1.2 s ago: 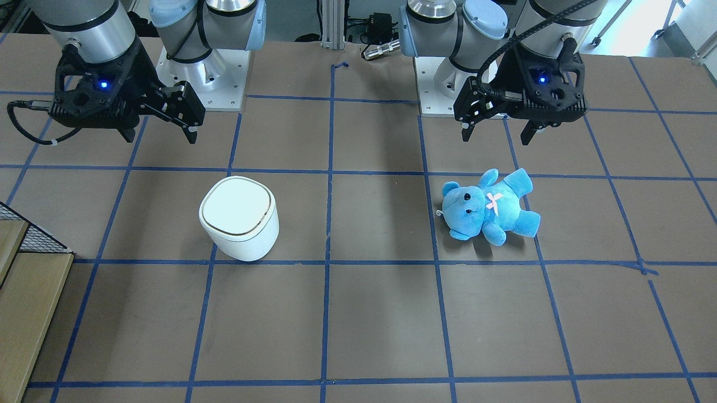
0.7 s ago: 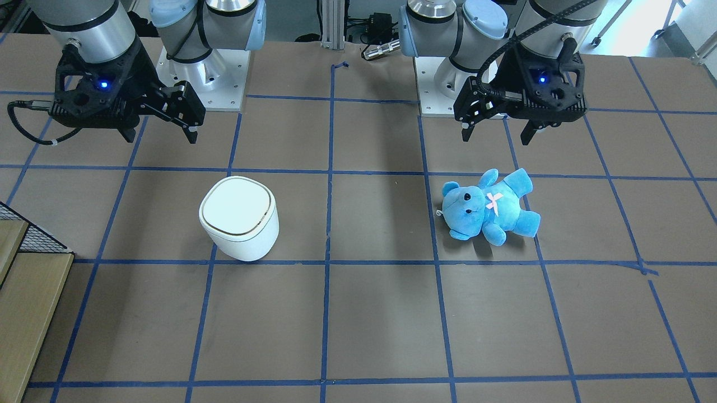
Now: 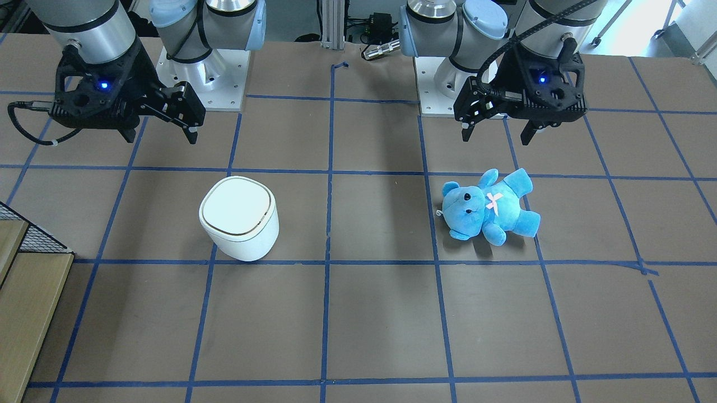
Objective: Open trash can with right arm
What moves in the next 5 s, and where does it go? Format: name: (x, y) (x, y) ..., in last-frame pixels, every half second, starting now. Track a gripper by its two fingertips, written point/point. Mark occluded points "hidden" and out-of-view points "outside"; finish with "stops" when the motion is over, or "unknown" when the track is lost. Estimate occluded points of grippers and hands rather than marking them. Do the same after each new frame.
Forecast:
robot's right gripper: (192, 139)/(135, 136) (202, 140)/(146, 135) (227, 158)/(194, 155) (225, 185)/(225, 185) (229, 202)/(229, 202) (228, 211)/(228, 211) (229, 208)/(229, 208) (231, 207)/(231, 207) (229, 205)/(229, 205) (223, 182)/(223, 182) (211, 158)/(211, 158)

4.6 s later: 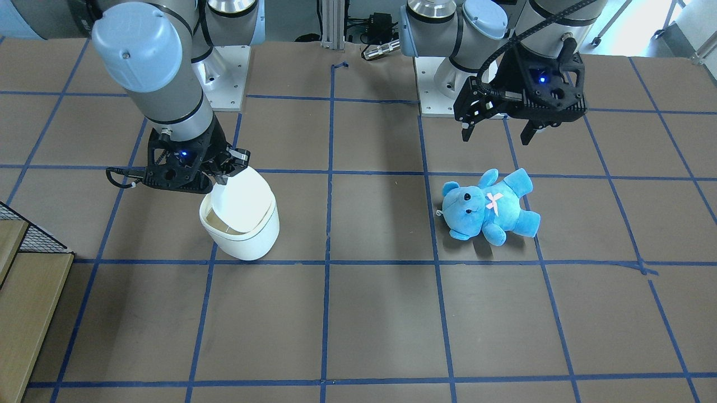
robot's right gripper: (221, 178)/(221, 178) (208, 156)/(208, 155) (197, 157)/(178, 157) (195, 154)/(141, 157) (193, 152)/(135, 153) (189, 155)/(130, 156) (182, 158)/(123, 158) (181, 158)/(122, 158) (181, 155)/(122, 155) stops

